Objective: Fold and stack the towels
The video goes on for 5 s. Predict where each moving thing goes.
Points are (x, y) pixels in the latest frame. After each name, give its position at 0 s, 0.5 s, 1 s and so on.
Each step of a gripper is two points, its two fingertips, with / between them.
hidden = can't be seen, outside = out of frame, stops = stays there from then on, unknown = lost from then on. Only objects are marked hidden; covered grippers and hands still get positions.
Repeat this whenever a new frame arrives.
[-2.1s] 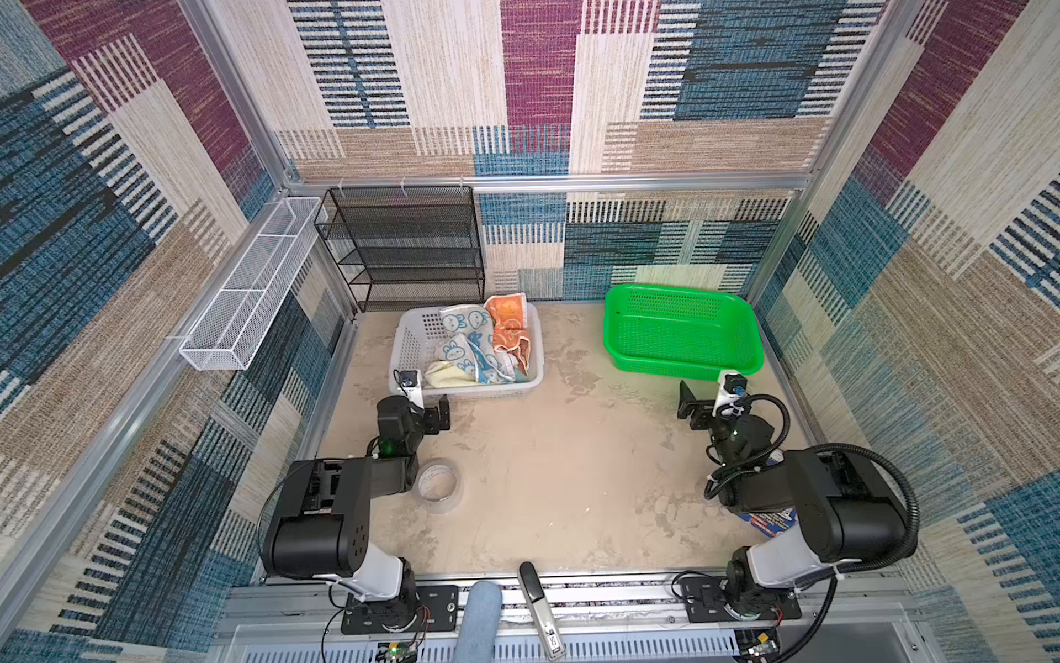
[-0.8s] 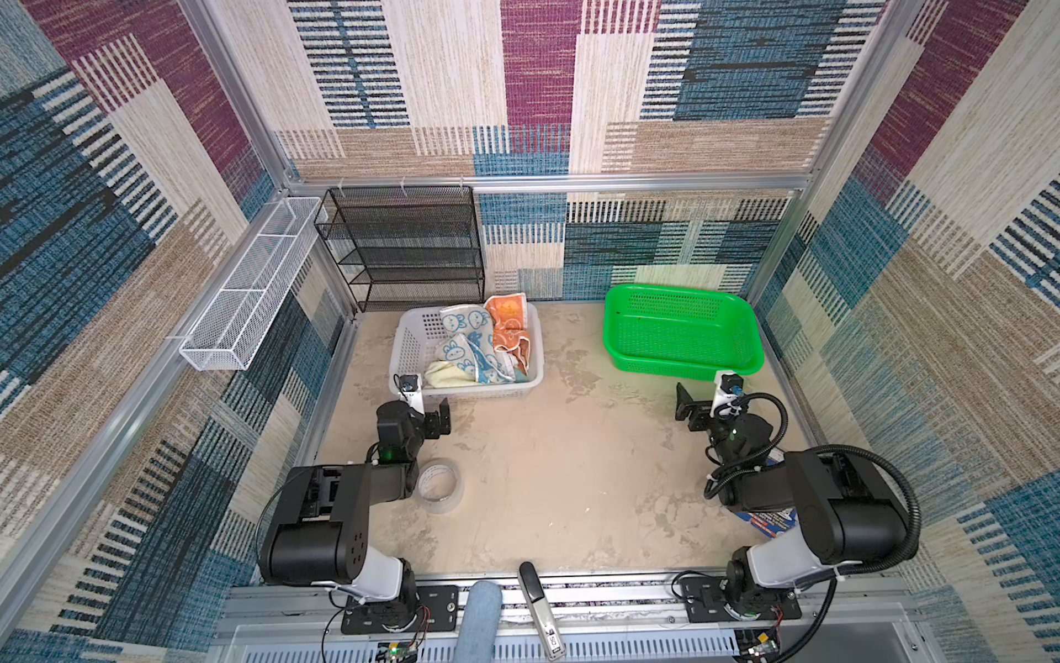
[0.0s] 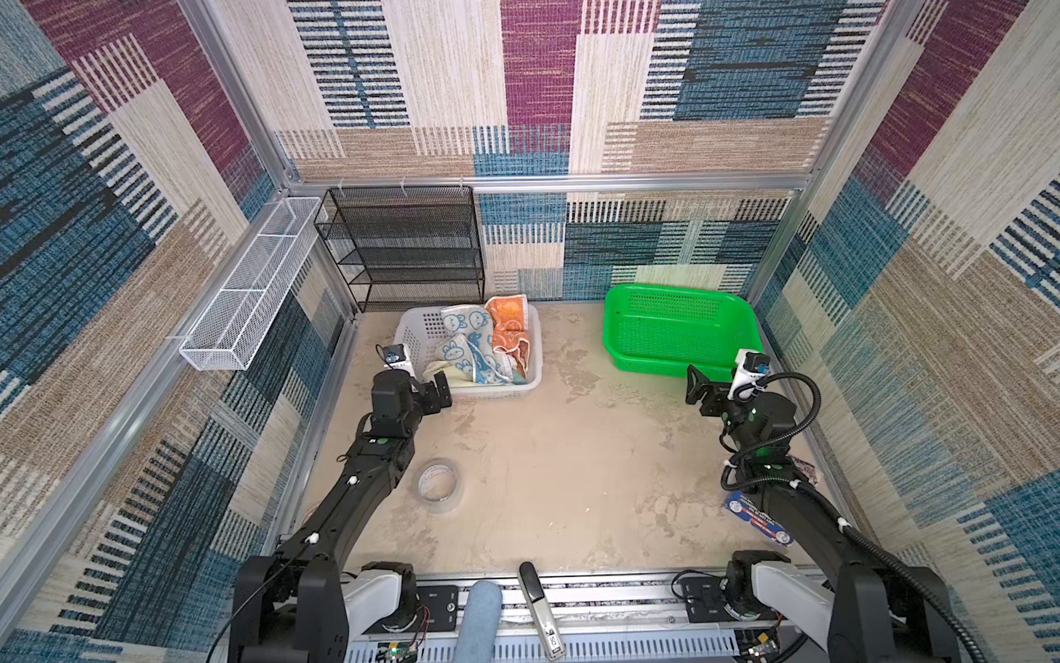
blue rabbit-print towel: (475, 345) (475, 345) (475, 345) (475, 345) (477, 345) (482, 348) (487, 350) (493, 352) (504, 357) stops
robot's left gripper: (400, 382)/(443, 374) (477, 359)/(507, 356) (498, 378)/(516, 377) (487, 369)/(516, 368) (484, 369)/(510, 369) (496, 377)/(500, 377) (494, 347)/(495, 347) (507, 313)/(508, 313) stops
robot's right gripper: (690, 367)/(731, 370) (659, 358)/(697, 360) (639, 366)/(676, 367) (628, 367)/(665, 366) (619, 369)/(655, 367) (613, 373)/(650, 369) (606, 372)/(642, 367) (573, 368)/(603, 342) (524, 379)/(545, 343) (514, 402)/(539, 372) (527, 382)/(530, 380)

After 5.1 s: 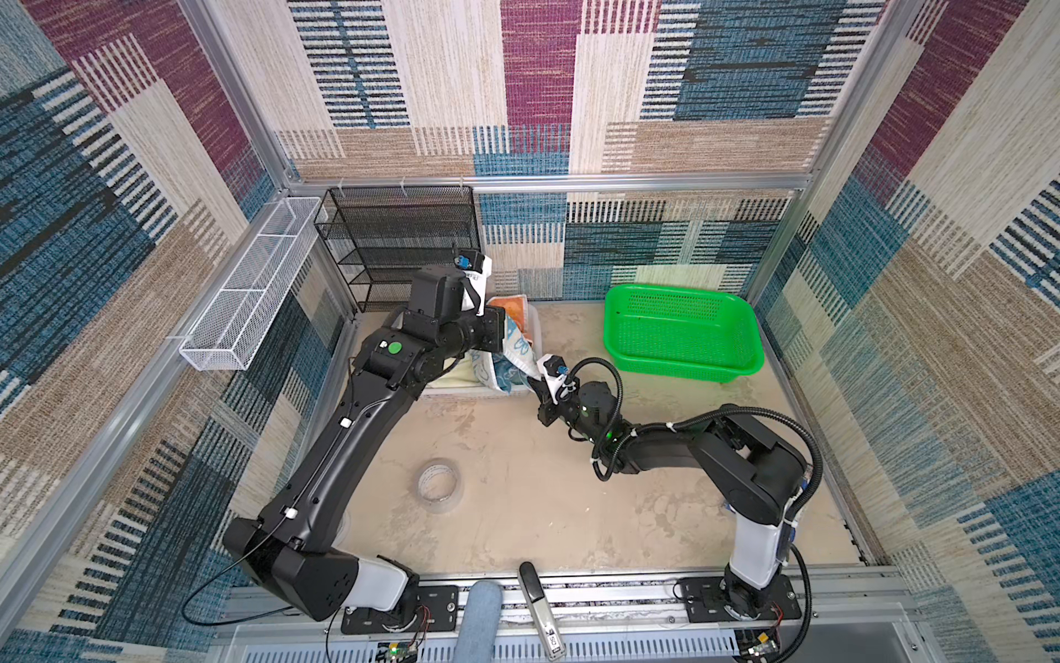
blue rabbit-print towel: (508, 353) (539, 325) (570, 318) (593, 382) (584, 404) (590, 416) (589, 429) (582, 425) (581, 436) (580, 445) (580, 447)
robot's left gripper: (502, 316)/(503, 316) (511, 285)/(512, 285) (512, 261)/(513, 262) (517, 320)/(518, 320) (509, 349)/(510, 349) (507, 370)/(507, 370) (526, 337)/(527, 337) (527, 343)/(528, 343) (527, 378)/(528, 378) (527, 412)/(528, 412) (527, 439)/(527, 439)
robot's right gripper: (529, 377)/(529, 377) (585, 275)/(586, 274) (655, 235)/(657, 234) (667, 316)/(668, 315) (658, 354)/(659, 353) (674, 373)/(675, 372) (667, 341)/(669, 340) (637, 356)/(638, 355) (626, 397)/(627, 397) (622, 437)/(623, 437) (622, 456)/(623, 456)

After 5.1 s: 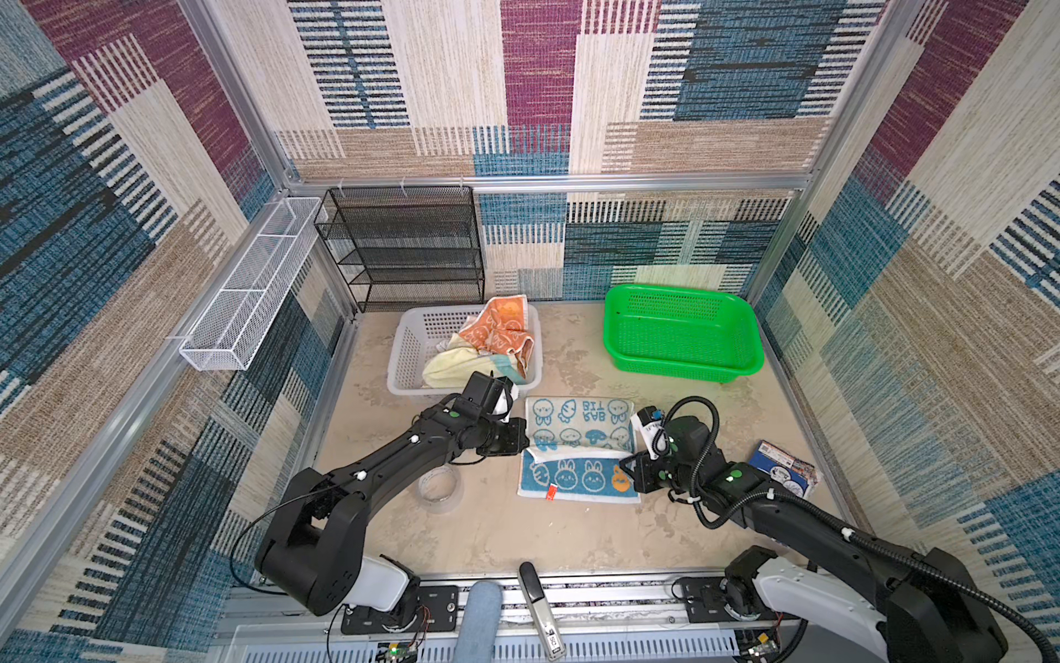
robot's left gripper: (526, 444)/(527, 444) (520, 461)/(527, 461) (502, 433)/(533, 433) (525, 408)/(553, 409) (536, 398)/(563, 401) (561, 395)/(587, 401) (561, 379)/(586, 386) (562, 384)/(577, 389) (571, 386)/(575, 387) stops
robot's right gripper: (620, 465)/(621, 465) (611, 494)/(629, 491) (611, 447)/(639, 447) (624, 414)/(645, 418) (628, 409)/(633, 410) (658, 418)/(659, 419) (660, 422)/(661, 422) (659, 422)/(666, 424) (656, 413)/(671, 417) (650, 415)/(668, 420) (656, 413)/(658, 414)

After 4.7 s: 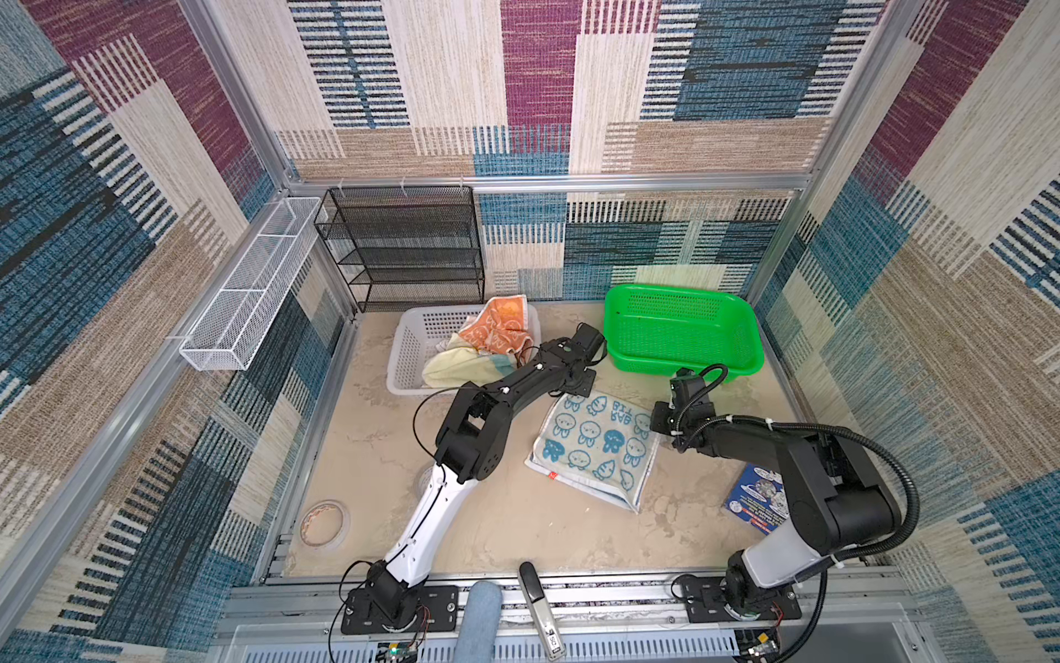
robot's left gripper: (573, 386)/(574, 386) (575, 386)/(576, 386) (578, 366)/(578, 366) (566, 375)/(567, 375) (553, 394)/(554, 395) (544, 418)/(545, 419) (537, 437)/(539, 438) (523, 426)/(546, 435) (541, 431)/(561, 439) (546, 444)/(564, 450) (546, 440)/(567, 448)
robot's right gripper: (653, 416)/(665, 419) (662, 415)/(663, 416) (670, 404)/(671, 404) (661, 412)/(662, 412) (640, 450)/(641, 450) (636, 462)/(637, 462) (628, 484)/(629, 484) (621, 480)/(640, 480) (623, 474)/(648, 482) (619, 466)/(633, 472) (615, 447)/(617, 448)

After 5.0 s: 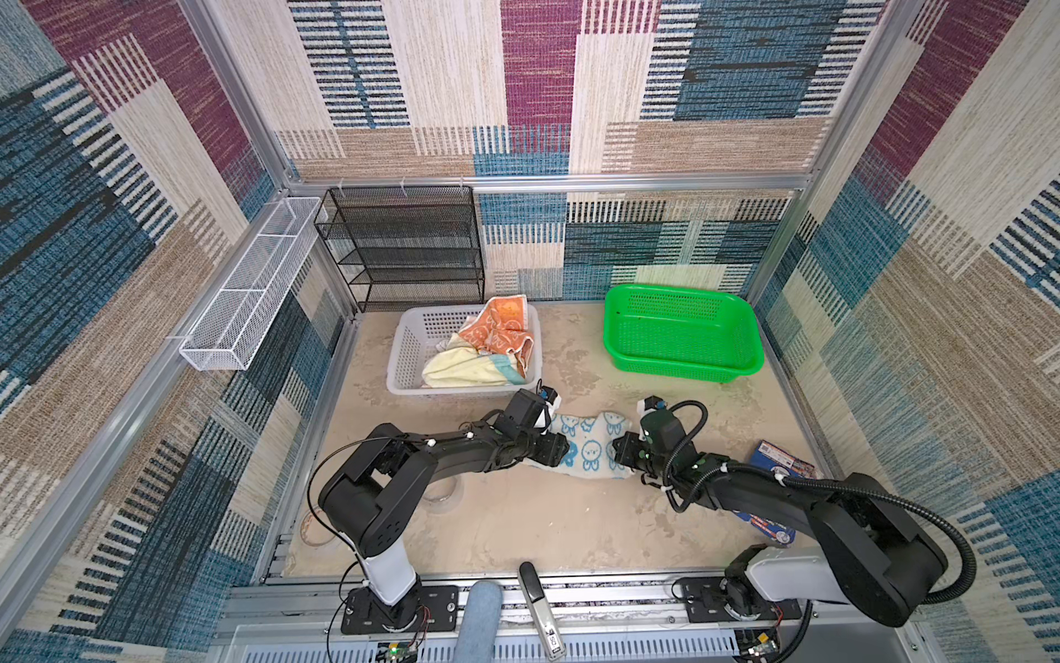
blue rabbit-print towel: (585, 446) (573, 398) (581, 338) (623, 317) (668, 342) stops
robot's left gripper: (544, 440)/(568, 449) (530, 421)/(558, 432) (523, 422)/(552, 433) (522, 422)/(551, 433) (522, 420)/(551, 431) (521, 413)/(553, 424) (502, 374)/(543, 379) (476, 347)/(510, 345) (493, 344)/(510, 343) (501, 333)/(502, 333) (514, 311)/(516, 311)
robot's right gripper: (614, 442)/(616, 443) (598, 379)/(600, 379) (612, 316)/(614, 316) (659, 306)/(661, 306) (702, 337)/(704, 337) (697, 327)/(737, 334) (658, 328)/(697, 330) (631, 359)/(665, 359) (627, 373)/(660, 373) (625, 376)/(658, 377) (619, 378)/(651, 377)

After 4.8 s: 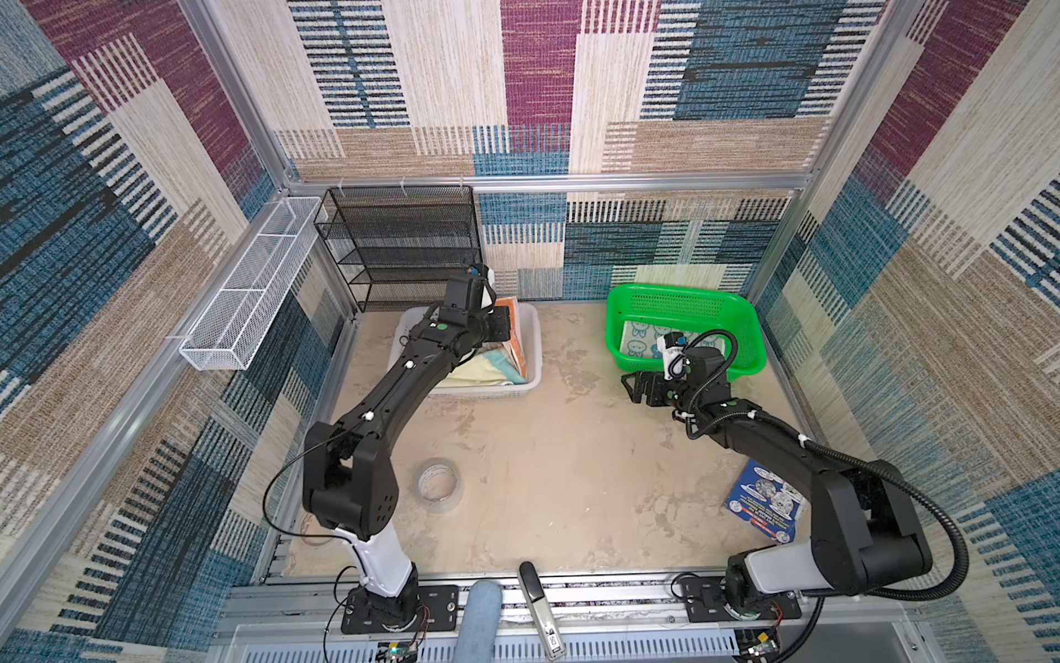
orange patterned towel: (500, 331) (545, 350) (600, 417) (597, 455) (580, 461) (575, 462) (575, 462) (575, 462) (573, 462) (566, 458) (574, 448)
robot's left gripper: (504, 320)/(506, 320) (544, 305)/(545, 306) (611, 363)/(612, 363) (560, 424)/(561, 425) (511, 410)/(544, 420) (517, 411)/(548, 423) (526, 409)/(556, 420) (518, 406)/(547, 416) (511, 403)/(542, 413) (509, 399)/(538, 408) (528, 416)/(553, 432)
robot's right gripper: (622, 379)/(654, 379) (608, 380)/(639, 375) (642, 362)/(683, 366) (640, 368)/(680, 369) (625, 374)/(659, 364) (621, 422)/(644, 391) (616, 463)/(630, 426) (593, 496)/(599, 459) (587, 488)/(588, 479) (559, 442)/(559, 441) (563, 422)/(563, 421)

